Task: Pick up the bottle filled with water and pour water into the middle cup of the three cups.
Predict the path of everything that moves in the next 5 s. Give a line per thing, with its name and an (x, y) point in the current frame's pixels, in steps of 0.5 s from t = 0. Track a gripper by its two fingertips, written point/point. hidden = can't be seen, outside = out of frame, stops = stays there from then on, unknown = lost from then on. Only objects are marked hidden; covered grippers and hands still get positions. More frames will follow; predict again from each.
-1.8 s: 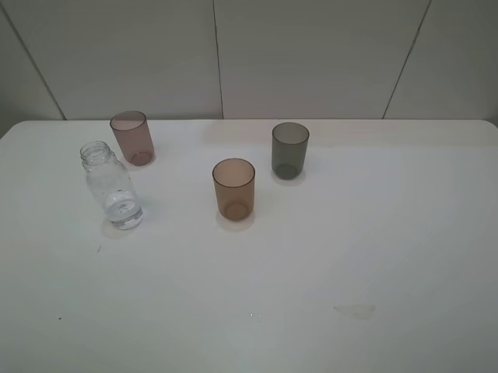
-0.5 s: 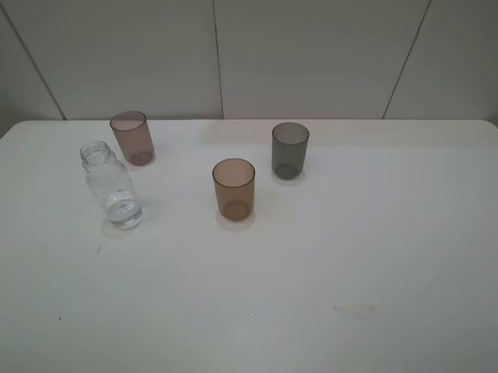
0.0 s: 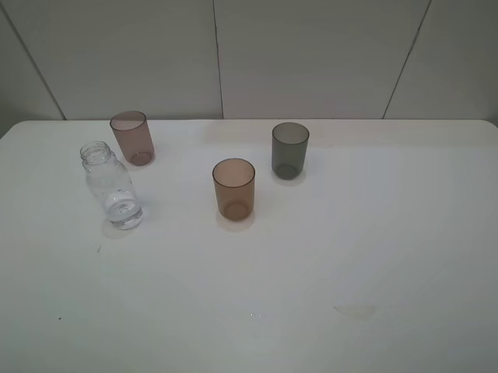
clear plastic bottle: (111, 186) (111, 186) (111, 186) (111, 186) (111, 186) (111, 186) (111, 186) (114, 184) (118, 182) stops
black robot gripper: outside outside outside outside (100, 177)/(44, 172) (116, 188)/(60, 182) (131, 195)/(76, 188) (144, 189)/(89, 182) (152, 187)/(99, 180) stops

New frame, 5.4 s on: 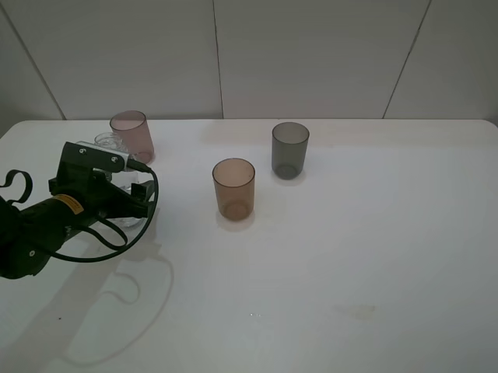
clear plastic bottle: (121, 180) (122, 180) (120, 179) (119, 179) (108, 153) (112, 142) (123, 149) (138, 156) (157, 154) (162, 156) (164, 156)
black robot gripper: (153, 183)/(100, 176) (154, 179)/(103, 173) (149, 178)/(106, 172) (146, 178)/(107, 172) (138, 152)/(98, 146) (142, 151)/(106, 132) (147, 157)/(125, 130) (155, 161)/(147, 129) (175, 161)/(171, 129) (180, 165)/(177, 134) (180, 170)/(180, 138)

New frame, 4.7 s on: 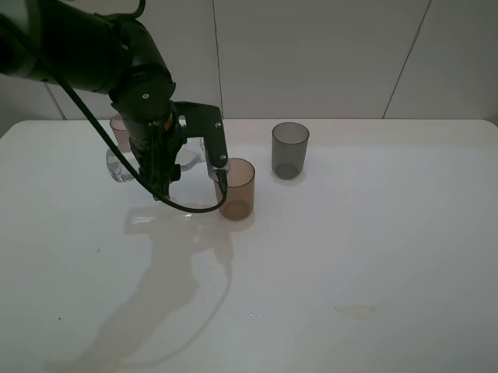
clear plastic bottle: (161, 158) (166, 155) (169, 145) (175, 142) (176, 144) (172, 143) (170, 140) (169, 137) (168, 129) (172, 122) (173, 119)
black robot gripper: (180, 169)/(177, 138) (180, 171)/(181, 139) (181, 160)/(185, 128) (185, 158)/(190, 127) (184, 160)/(192, 129) (178, 160)/(190, 129) (175, 158)/(190, 127) (172, 155)/(189, 125) (170, 148)/(190, 118) (172, 141)/(197, 108) (173, 137)/(199, 103)

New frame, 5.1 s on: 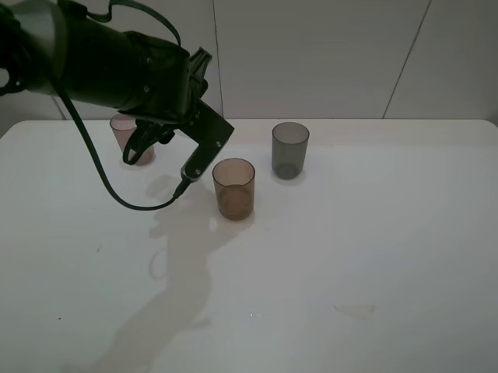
clear plastic bottle: (173, 119) (179, 119) (181, 117) (195, 108) (158, 121) (143, 141) (149, 161) (148, 170) (144, 175) (140, 180) (140, 180)
black robot gripper: (173, 137)/(199, 103) (180, 137)/(206, 103) (181, 134)/(208, 101) (207, 127)/(203, 82) (187, 140)/(153, 107) (176, 149)/(128, 134) (178, 165)/(131, 151) (179, 164)/(129, 148) (179, 156)/(125, 140) (179, 148)/(122, 132) (127, 99)/(63, 84)

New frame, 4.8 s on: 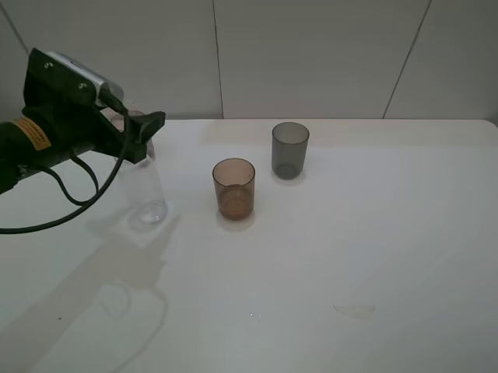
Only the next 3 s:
black robot gripper: (165, 115)/(101, 99) (69, 76)/(5, 62) outside outside outside outside outside

